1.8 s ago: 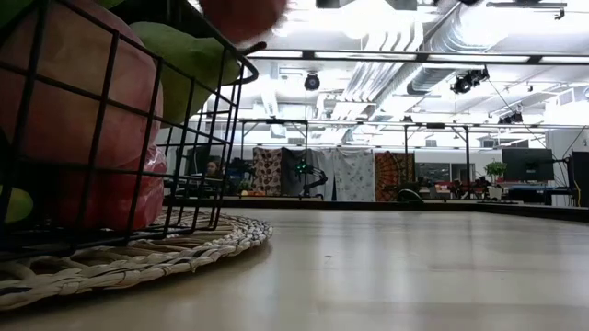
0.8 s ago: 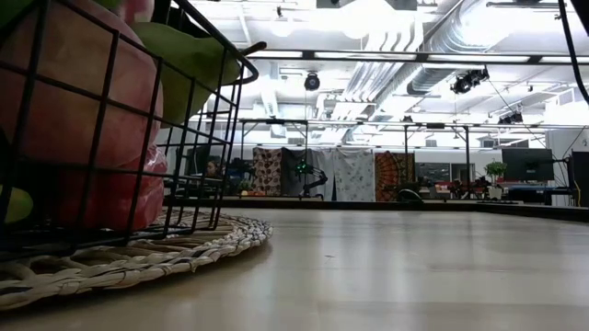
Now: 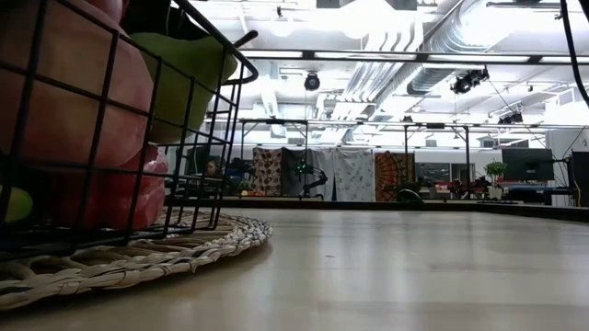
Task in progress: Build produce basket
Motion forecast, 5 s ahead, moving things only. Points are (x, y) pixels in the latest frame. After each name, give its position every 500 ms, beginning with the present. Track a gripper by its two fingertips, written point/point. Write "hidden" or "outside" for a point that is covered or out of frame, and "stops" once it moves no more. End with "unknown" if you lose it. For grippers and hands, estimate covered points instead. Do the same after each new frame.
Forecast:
robot's left gripper: (229, 39)/(230, 35) (229, 40)/(230, 36) (228, 43)/(229, 39) (227, 26)/(227, 21) outside outside outside (190, 4)/outside (173, 38)/(173, 38) (162, 56)/(162, 56) (154, 57)/(154, 57)
robot's right gripper: outside outside outside (313, 38)/(300, 53) (352, 41)/(352, 53) (364, 14)/(364, 31) (364, 19)/(364, 35) stops

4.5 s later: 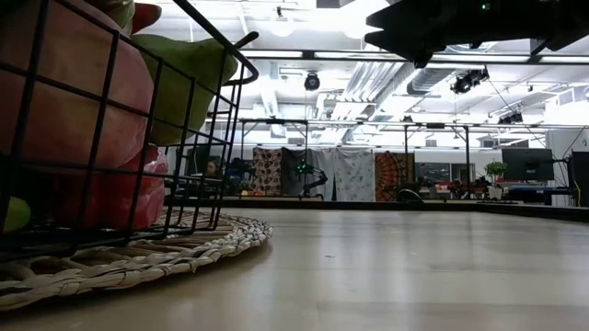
robot's left gripper: (162, 56)/(162, 56) (154, 57)/(154, 57) (157, 67)/(157, 67) stops
robot's right gripper: (364, 22)/(364, 38) (364, 23)/(364, 39) (371, 22)/(371, 38) (425, 45)/(424, 47) (449, 66)/(449, 66) (459, 75)/(459, 75) (458, 83)/(458, 83) stops

